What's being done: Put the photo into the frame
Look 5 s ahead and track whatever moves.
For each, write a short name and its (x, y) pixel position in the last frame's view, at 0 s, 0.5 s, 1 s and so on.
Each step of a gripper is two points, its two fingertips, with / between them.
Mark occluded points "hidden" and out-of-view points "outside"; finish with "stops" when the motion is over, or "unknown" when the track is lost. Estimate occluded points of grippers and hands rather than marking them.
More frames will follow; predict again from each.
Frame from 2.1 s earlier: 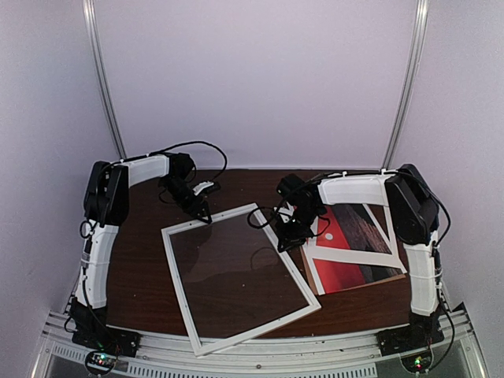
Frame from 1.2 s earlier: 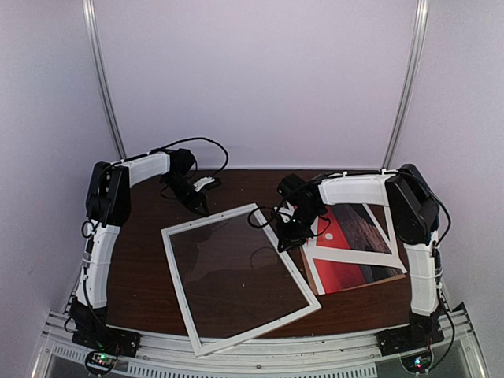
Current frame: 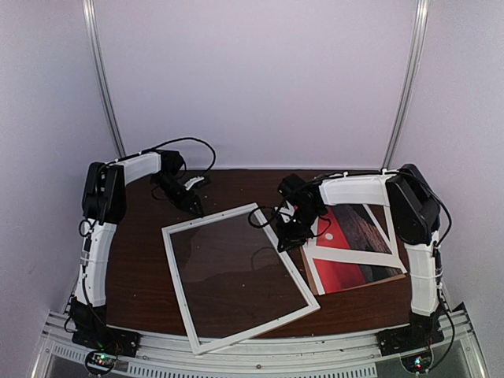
robot's left gripper: (198, 215)/(204, 217) (203, 218)/(210, 225) (202, 218)/(209, 228) (202, 217)/(209, 226) (204, 213)/(211, 221) (206, 217)/(210, 223) (206, 216)/(208, 219) (202, 213)/(205, 216) (203, 213)/(203, 213) (202, 212)/(202, 212) (184, 212)/(190, 213)
robot's right gripper: (280, 252)/(283, 252) (280, 252)/(283, 252) (280, 252)/(283, 251) (279, 249)/(283, 249) (281, 241)/(284, 241) (281, 238)/(285, 238) stops

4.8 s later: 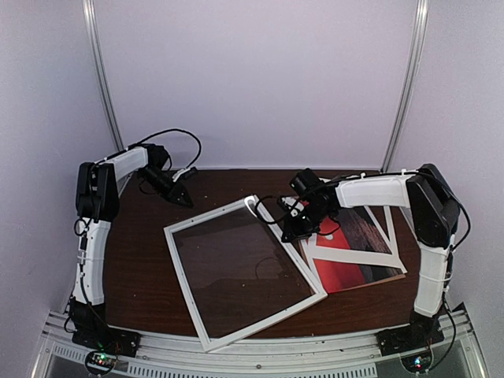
clear plastic sheet: (239, 267) (239, 267) (239, 267) (239, 267) (239, 266) (239, 266) (239, 267) (239, 267) (238, 263) (237, 257) (234, 247)
robot's left gripper: (189, 207)/(193, 207) (183, 223)/(187, 222) (182, 223)/(183, 223) (182, 219)/(182, 219) (182, 219)/(184, 219) (182, 220)/(184, 219) (183, 223)/(184, 223) (183, 224)/(183, 224) (186, 214)/(186, 214) (187, 205)/(187, 205) (185, 190)/(185, 190)

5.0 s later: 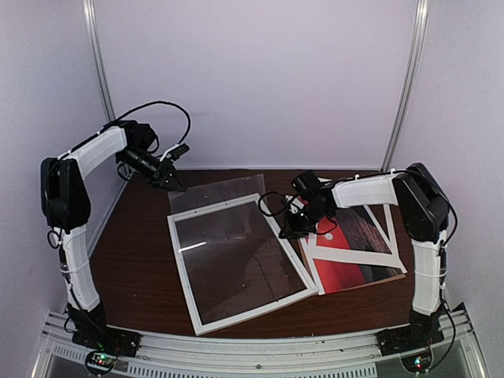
clear plastic sheet: (235, 247) (231, 240) (229, 232) (228, 225) (228, 222) (229, 219) (225, 205) (221, 196) (221, 198) (218, 181) (215, 179)
robot's left gripper: (186, 191)/(186, 190) (182, 184)/(182, 184) (180, 171)/(180, 171) (184, 163)/(184, 163) (189, 156)/(189, 156) (193, 159)/(193, 159) (182, 142)/(182, 142) (184, 144)/(184, 144) (184, 144)/(184, 144) (174, 133)/(174, 133) (167, 127)/(166, 127)
robot's right gripper: (283, 236)/(286, 237) (281, 232)/(285, 233) (278, 224)/(290, 228) (280, 209)/(295, 211) (272, 209)/(285, 209) (263, 209)/(275, 210) (261, 205)/(271, 205) (256, 202)/(261, 202) (260, 184)/(268, 181) (264, 168)/(272, 161) (267, 158)/(274, 148)

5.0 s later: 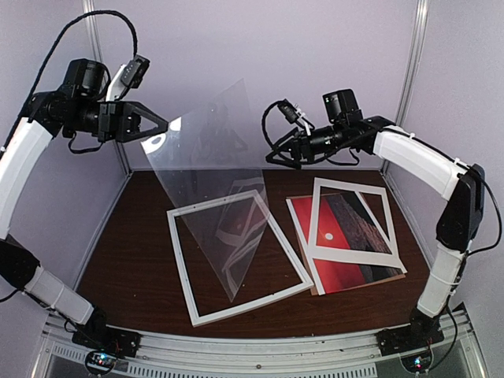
clear plastic sheet: (215, 179) (218, 179) (220, 179) (220, 179) (219, 181) (222, 187) (227, 190) (232, 193) (234, 193) (236, 180) (235, 177)
robot's left gripper: (167, 127)/(167, 127) (163, 125)/(163, 125) (165, 125)/(165, 125) (166, 127)/(165, 127) (167, 126)/(167, 126) (163, 125)/(163, 125) (172, 130)/(172, 130) (173, 134)/(173, 134) (173, 139)/(173, 139) (174, 135)/(174, 135) (170, 129)/(170, 128)
robot's right gripper: (268, 159)/(274, 148) (262, 155)/(267, 145) (264, 157)/(264, 149) (261, 153)/(264, 144) (254, 157)/(255, 149) (262, 162)/(261, 158) (269, 162)/(268, 159) (278, 163)/(277, 160) (281, 167)/(280, 164) stops

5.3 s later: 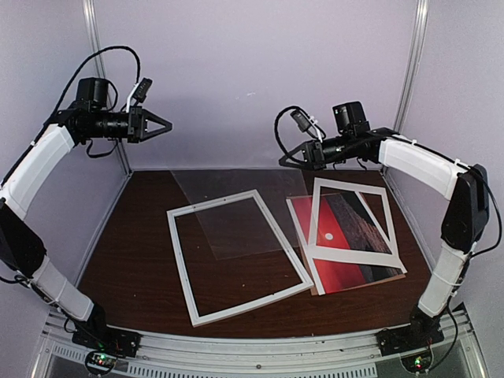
white picture frame: (233, 254) (233, 254) (233, 254) (233, 254) (233, 254) (229, 267) stops
clear plastic sheet: (234, 175) (269, 185) (272, 173) (280, 179) (283, 173) (282, 182) (282, 182) (251, 187) (205, 211) (201, 247) (216, 264)
robot's left gripper: (171, 128)/(171, 127) (148, 159)/(162, 149) (150, 239)/(174, 231) (160, 243)/(179, 241) (170, 241)/(178, 241) (179, 236)/(184, 236) (175, 229)/(190, 229) (162, 233)/(182, 230) (119, 218)/(144, 208) (105, 216)/(132, 208) (110, 217)/(137, 210)
robot's right gripper: (281, 163)/(281, 163) (289, 157)/(289, 157) (299, 153)/(299, 153) (299, 154)/(299, 154) (302, 153)/(302, 153) (303, 158)/(303, 158) (303, 161)/(303, 161) (270, 162)/(270, 162) (217, 167)/(217, 167) (244, 235)/(244, 235) (254, 245)/(254, 245)

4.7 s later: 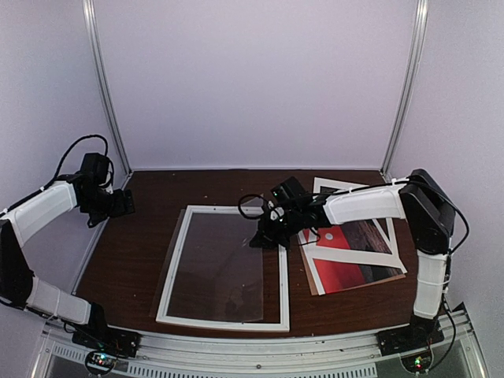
clear plastic sheet: (213, 264) (220, 264) (223, 264) stops
robot's left gripper: (106, 216)/(133, 208) (120, 225)/(147, 219) (129, 228)/(155, 222) (131, 229)/(157, 224) stops
robot's right gripper: (251, 245)/(251, 245) (258, 244)/(258, 244) (259, 245)/(259, 245) (260, 245)/(260, 245) stops

